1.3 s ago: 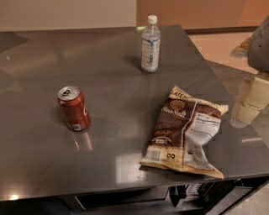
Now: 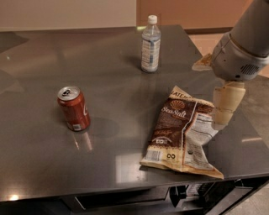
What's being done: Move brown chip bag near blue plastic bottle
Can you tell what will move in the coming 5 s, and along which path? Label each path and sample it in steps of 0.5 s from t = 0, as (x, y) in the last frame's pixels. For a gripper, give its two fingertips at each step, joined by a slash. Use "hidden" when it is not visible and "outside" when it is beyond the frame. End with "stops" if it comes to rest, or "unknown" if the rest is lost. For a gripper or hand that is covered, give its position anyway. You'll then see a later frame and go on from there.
brown chip bag: (184, 134) (184, 134) (184, 134) (184, 134) (184, 134) (187, 130) (189, 122) (188, 110) (181, 97) (174, 87) (168, 81)
robot gripper: (192, 68)/(218, 128) (185, 77)/(216, 132) (181, 83)/(219, 134) (180, 89)/(220, 135) (181, 97)/(220, 136) (187, 102)/(211, 123) (193, 100)/(204, 109) (194, 92)/(199, 96) (191, 83)/(196, 87) (189, 75)/(193, 80) (185, 70)/(188, 74)

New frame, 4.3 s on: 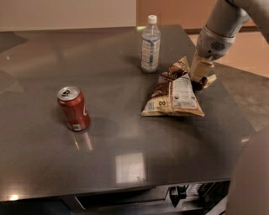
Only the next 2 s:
brown chip bag: (177, 89) (170, 83) (166, 78) (163, 76) (161, 77)
robot gripper: (190, 77)/(194, 81) (186, 72)/(189, 76) (183, 68)/(186, 72) (180, 66)/(183, 71) (177, 66)/(179, 73)

